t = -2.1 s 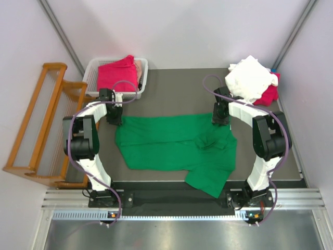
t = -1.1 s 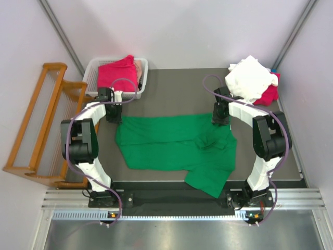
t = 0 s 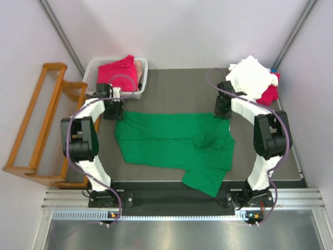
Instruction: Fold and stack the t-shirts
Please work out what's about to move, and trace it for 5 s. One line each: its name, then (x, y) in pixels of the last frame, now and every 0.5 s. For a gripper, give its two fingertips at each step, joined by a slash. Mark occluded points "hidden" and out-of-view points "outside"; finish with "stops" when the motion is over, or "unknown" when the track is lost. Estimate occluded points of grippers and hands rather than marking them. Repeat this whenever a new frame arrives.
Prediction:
robot's left gripper: (113, 119)/(122, 120) (117, 127)/(126, 132) (118, 151)/(127, 157) (122, 151)/(130, 159) (119, 154)/(129, 163) (123, 148)/(134, 156) (123, 144)/(135, 152) stops
robot's right gripper: (216, 116)/(221, 118) (203, 142)/(209, 141) (207, 169)/(213, 167) (203, 169)/(209, 167) (200, 169)/(205, 167) (181, 174)/(186, 170) (192, 182)/(199, 174) (183, 185)/(190, 178) (185, 187)/(190, 182) (189, 186)/(190, 184) (192, 180)/(193, 180)

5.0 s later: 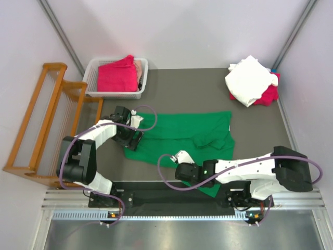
robot's left gripper: (123, 143)/(135, 151) (122, 143)/(135, 150) (122, 141)/(135, 149) (122, 141)/(134, 149) (122, 141)/(134, 149) (122, 141)/(134, 149) (120, 140)/(132, 148) (114, 151)/(126, 160) (115, 152)/(127, 161) (121, 147)/(133, 156) (124, 149)/(130, 154)
robot's right gripper: (192, 180)/(193, 180) (202, 185)/(209, 181) (209, 195)/(216, 190) (208, 197)/(214, 193) (208, 196)/(213, 193) (210, 193)/(210, 193) (204, 168)/(204, 168) (207, 163)/(207, 163) (206, 163)/(206, 163) stops

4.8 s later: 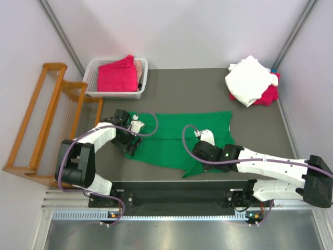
green t-shirt: (179, 140) (178, 140) (178, 140) (178, 140) (178, 140) (178, 139) (178, 139) (178, 138) (176, 135) (175, 130) (175, 129)
robot's left gripper: (122, 148)/(132, 156) (120, 144)/(132, 153) (116, 151)/(126, 160) (117, 153)/(127, 162) (122, 153)/(130, 162) (124, 156)/(127, 159) (126, 157)/(126, 157) (123, 148)/(123, 148) (123, 149)/(123, 149) (123, 126)/(123, 126) (121, 126)/(124, 128)
robot's right gripper: (204, 163)/(204, 163) (204, 162)/(204, 162) (206, 160)/(206, 160) (206, 160)/(206, 160) (205, 160)/(205, 160) (205, 160)/(205, 160) (205, 160)/(205, 160) (212, 163)/(212, 163) (213, 149)/(213, 149) (225, 123)/(225, 123) (218, 119)/(218, 119)

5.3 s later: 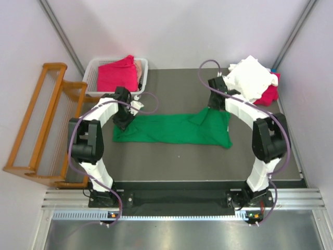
robot's left gripper: (121, 129)/(123, 131) (121, 130)/(123, 132) (122, 132)/(125, 135) (122, 135)/(131, 144) (124, 128)/(134, 137) (124, 126)/(135, 134) (124, 126)/(134, 134) (126, 127)/(139, 137) (130, 130)/(138, 137) (134, 133)/(135, 134) (129, 133)/(129, 133)
robot's right gripper: (213, 106)/(213, 106) (207, 107)/(223, 110) (197, 132)/(212, 132) (195, 131)/(210, 132) (193, 132)/(208, 132) (192, 131)/(206, 131) (193, 130)/(203, 130) stops

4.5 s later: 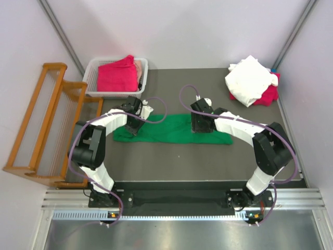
green t-shirt: (175, 128) (173, 128) (170, 128) (170, 128) (169, 127) (163, 125) (161, 125) (163, 126) (163, 127) (163, 127) (175, 127)
robot's left gripper: (134, 133)/(135, 134) (129, 133)/(129, 133) (127, 131)/(127, 131) (119, 128)/(119, 129) (115, 127)/(115, 127) (108, 118)/(108, 118) (100, 116)/(113, 126) (90, 116)/(104, 123) (93, 111)/(108, 119) (111, 118)/(125, 127) (109, 117)/(123, 125)
robot's right gripper: (194, 131)/(203, 131) (194, 132)/(203, 132) (194, 135)/(202, 135) (203, 133)/(210, 133) (206, 134)/(212, 135) (204, 134)/(210, 135) (203, 136)/(209, 136) (222, 131)/(228, 132) (195, 132)/(200, 132) (190, 142)/(196, 142) (210, 136)/(215, 138)

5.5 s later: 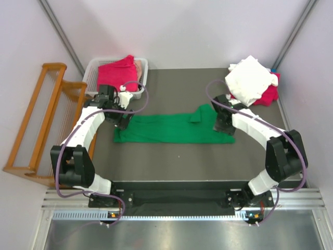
robot's left gripper: (112, 119)/(126, 128) (125, 134)/(136, 145) (131, 142)/(142, 152) (121, 140)/(134, 147) (131, 129)/(143, 137) (129, 140)/(141, 149) (117, 136)/(130, 142) (100, 133)/(114, 138) (125, 122)/(137, 132) (123, 139)/(135, 148) (104, 140)/(117, 147)
robot's right gripper: (218, 130)/(226, 132) (192, 128)/(200, 128) (192, 131)/(199, 131) (193, 131)/(200, 131) (193, 131)/(200, 131) (193, 131)/(200, 131) stops

